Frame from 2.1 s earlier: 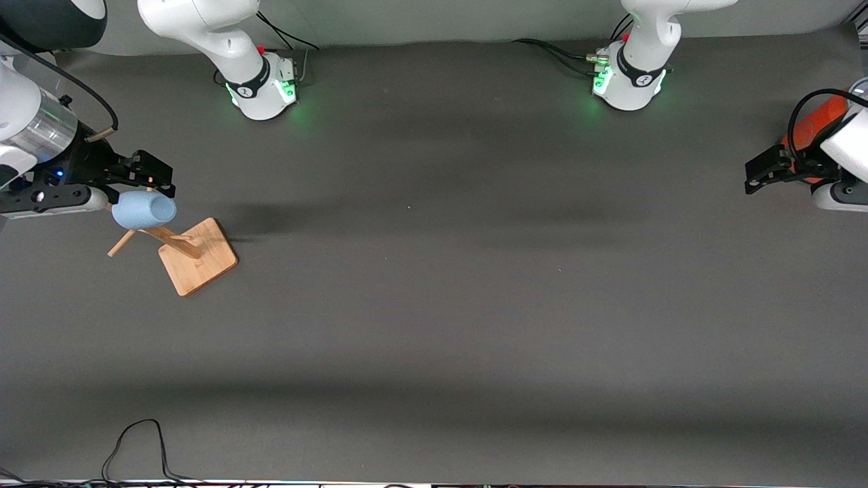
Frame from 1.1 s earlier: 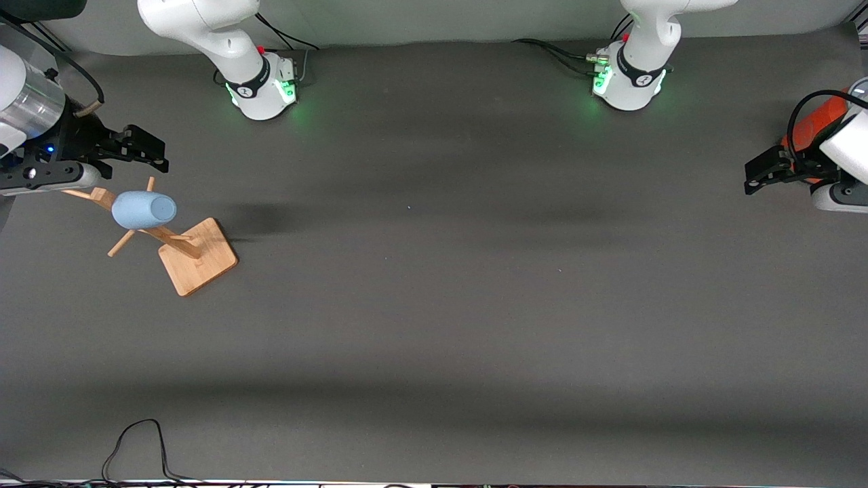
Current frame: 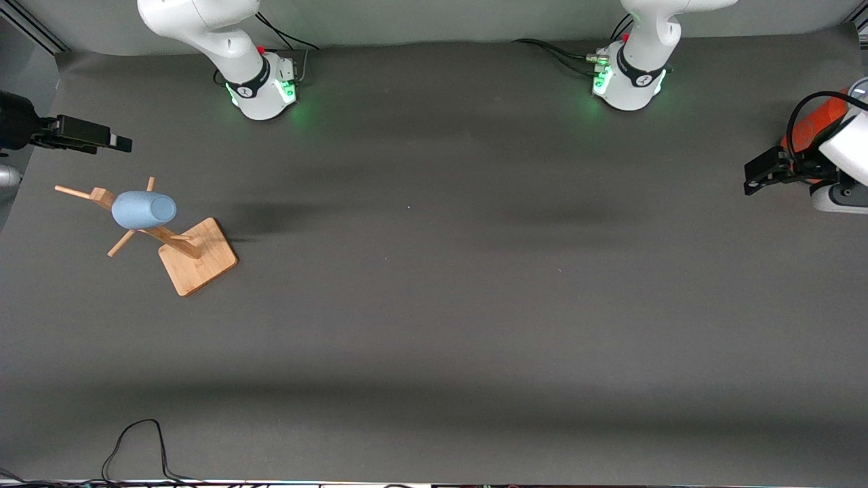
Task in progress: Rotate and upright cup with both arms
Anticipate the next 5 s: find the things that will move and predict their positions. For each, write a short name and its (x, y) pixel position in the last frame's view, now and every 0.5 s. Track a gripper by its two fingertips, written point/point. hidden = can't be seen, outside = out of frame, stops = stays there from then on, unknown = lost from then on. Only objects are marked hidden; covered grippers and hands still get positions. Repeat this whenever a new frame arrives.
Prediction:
robot's right gripper: (99, 148)/(131, 147) (117, 172)/(141, 181) (132, 211)/(160, 233) (132, 202)/(157, 237) (138, 190)/(163, 226) (141, 184)/(165, 220) (149, 186)/(171, 220) (150, 187)/(167, 215) (146, 185)/(163, 213) (150, 183)/(166, 211) (152, 171)/(166, 199)

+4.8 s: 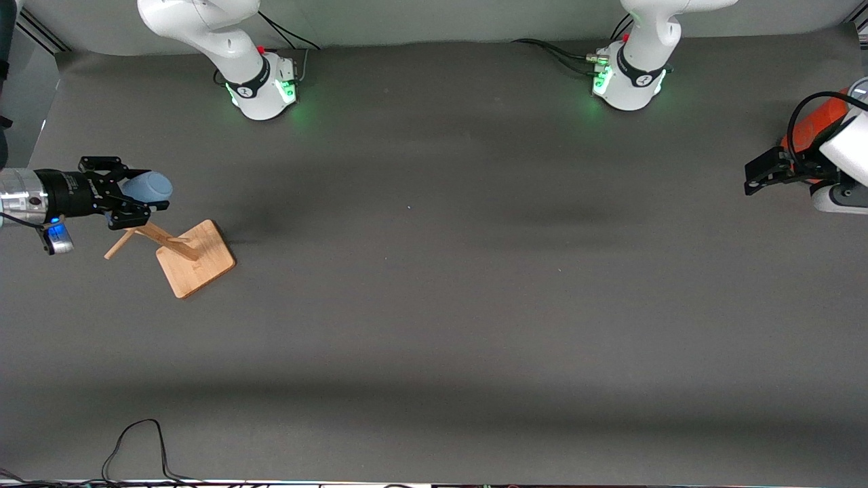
light blue cup: (142, 194) (146, 191) (160, 194) (208, 214) (322, 268) (428, 305) (479, 292) (485, 277) (483, 277) (479, 277) (475, 277)
robot's right gripper: (152, 175)/(167, 203) (156, 171)/(169, 200) (174, 171)/(184, 199) (220, 188)/(232, 216) (344, 250)/(362, 274) (436, 288)/(455, 308) (475, 280)/(498, 291) (478, 263)/(505, 265) (462, 260)/(496, 260) (451, 248)/(488, 246) (389, 253)/(431, 247)

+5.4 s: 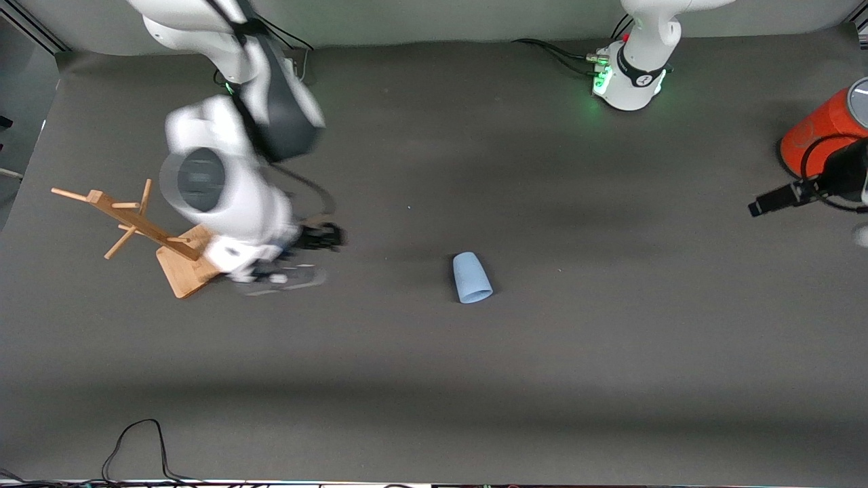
light blue cup: (472, 278) (472, 278) (472, 278) (472, 278) (465, 276) (456, 273) (458, 272) (455, 269) (450, 264) (447, 258) (446, 255)
robot's left gripper: (754, 210)/(802, 197) (660, 253)/(686, 212) (585, 272)/(604, 231) (517, 293)/(532, 256) (476, 290)/(491, 256) (472, 288)/(486, 256) (474, 292)/(487, 257) (470, 291)/(484, 257) (464, 288)/(478, 254) stops
robot's right gripper: (288, 255)/(334, 248) (179, 225)/(228, 221) (119, 205)/(169, 202) (84, 180)/(132, 176) (92, 173)/(141, 167) (108, 171)/(158, 166) (105, 174)/(153, 170) stops

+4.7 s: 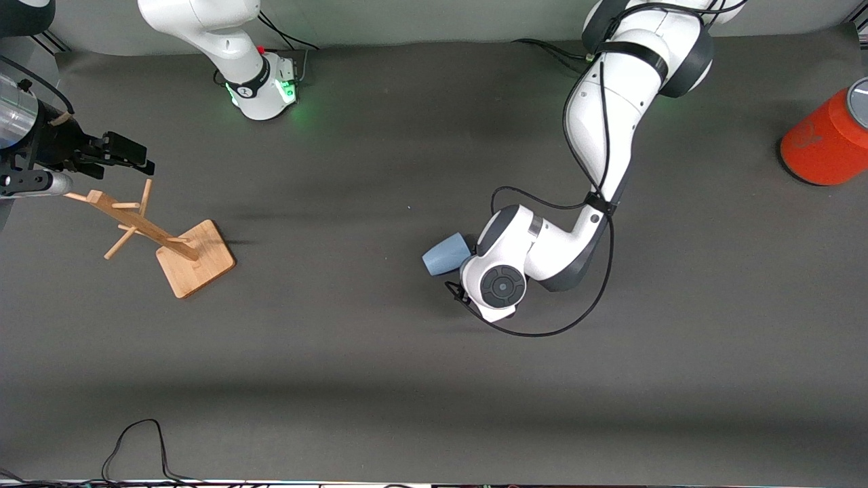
robot's left gripper: (462, 285)/(476, 251) (462, 285)/(476, 252) (456, 279)/(477, 250) (452, 270)/(480, 247) (451, 260)/(478, 244) (447, 254)/(469, 243) (444, 256)/(463, 247) (448, 257)/(454, 254) (445, 257)/(447, 256) (446, 247)/(447, 246) (446, 247)/(447, 246)

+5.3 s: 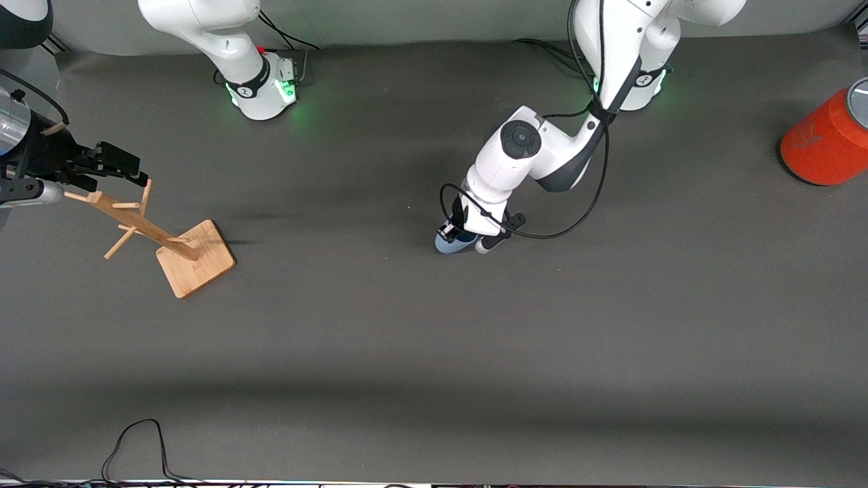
robot's left gripper: (447, 241)/(449, 240) (449, 238)/(450, 237) (449, 238)/(451, 237) (448, 237)/(463, 225) (433, 223)/(460, 196) (440, 224)/(467, 194) (528, 248)/(560, 216) (643, 229)/(693, 214) (741, 183)/(800, 178) (737, 155)/(797, 153) (740, 154)/(798, 154)
robot's right gripper: (97, 187)/(144, 182) (94, 188)/(141, 183) (94, 194)/(142, 189) (86, 197)/(135, 192) (94, 197)/(140, 193) (85, 200)/(130, 198) (83, 201)/(128, 200) (100, 202)/(146, 198) (109, 202)/(156, 197) (106, 203)/(152, 199) (94, 207)/(142, 203)

